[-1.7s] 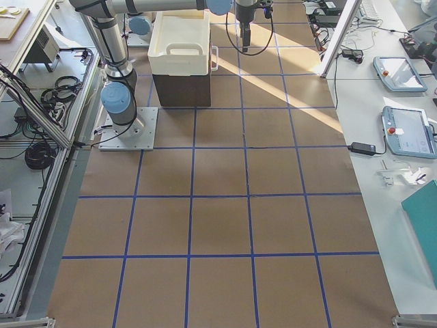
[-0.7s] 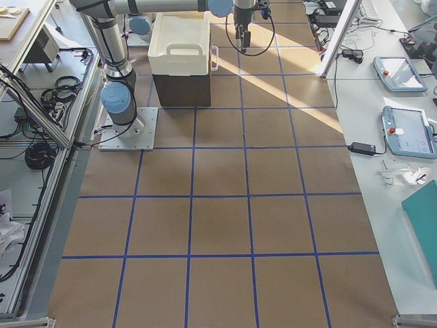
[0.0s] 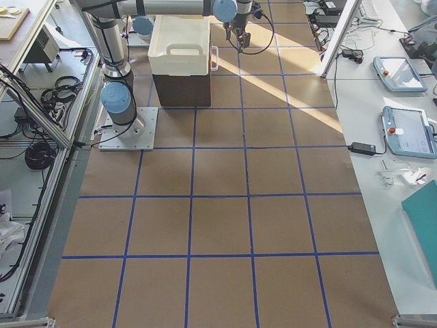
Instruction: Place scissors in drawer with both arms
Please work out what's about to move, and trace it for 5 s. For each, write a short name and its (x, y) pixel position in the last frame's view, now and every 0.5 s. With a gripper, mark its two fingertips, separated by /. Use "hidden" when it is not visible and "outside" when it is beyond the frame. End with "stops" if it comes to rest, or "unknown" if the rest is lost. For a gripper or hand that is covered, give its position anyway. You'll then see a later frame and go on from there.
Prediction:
robot's left gripper: outside outside outside outside outside outside outside outside (252, 2)/(240, 4) (257, 7)/(244, 8) (258, 10)/(246, 11)
robot's right gripper: (228, 41)/(240, 53) (225, 46)/(238, 56) (224, 48)/(240, 56) (224, 53)/(241, 57) (224, 57)/(241, 60) (221, 56)/(237, 59) (217, 57)/(233, 61) (215, 59)/(231, 64) (215, 60)/(231, 65) stops

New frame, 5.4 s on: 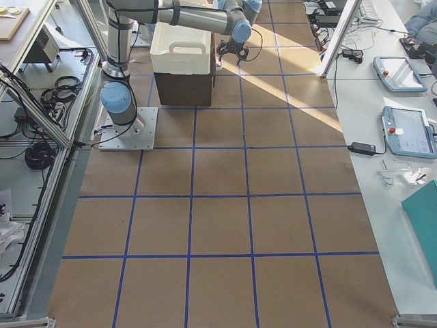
wooden drawer with white handle: (198, 61) (201, 61) (204, 62) (208, 62) (213, 63) (219, 63) (222, 63) (225, 63) (228, 63) stops
robot's left gripper: (257, 11)/(246, 12) (256, 12)/(246, 12) (255, 12)/(247, 12) (254, 11)/(249, 12) (255, 9)/(251, 9) (258, 6)/(254, 7) (259, 4)/(255, 4) (257, 0)/(252, 0) stops
robot's right gripper: (220, 61)/(236, 65) (225, 60)/(240, 63) (227, 60)/(243, 63) (232, 61)/(248, 63) (237, 63)/(253, 65) (241, 63)/(257, 65) (245, 63)/(261, 64) (248, 62)/(264, 63) (249, 63)/(266, 63) (251, 63)/(267, 64) (250, 58)/(267, 59)

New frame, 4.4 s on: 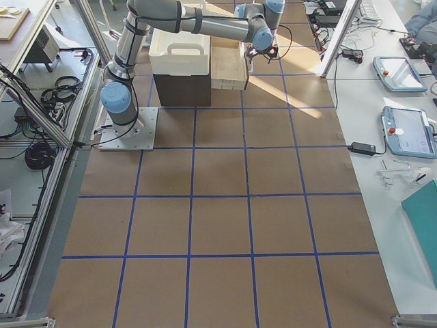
robot's left gripper: (256, 0)/(252, 1) (256, 1)/(252, 1) (256, 1)/(252, 1) (258, 5)/(253, 5) (257, 13)/(252, 13) (249, 25)/(243, 26) (238, 38)/(233, 38) (231, 46)/(225, 45) (228, 49)/(222, 49) (230, 51)/(224, 50) (232, 51)/(223, 51)
robot's right gripper: (251, 63)/(267, 64) (250, 60)/(267, 60) (244, 50)/(262, 52) (227, 44)/(246, 53) (225, 40)/(240, 53) (234, 40)/(244, 54) (244, 41)/(251, 54) (250, 42)/(255, 55) (248, 44)/(252, 58) (247, 44)/(251, 58) (246, 41)/(249, 55)

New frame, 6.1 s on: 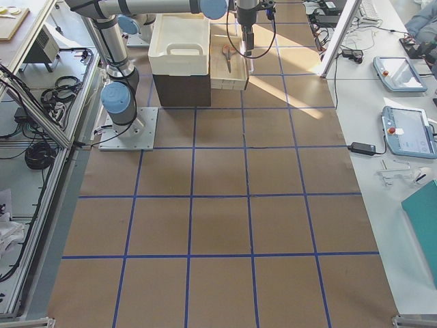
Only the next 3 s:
robot's left gripper: (246, 8)/(239, 17) outside outside outside outside stops

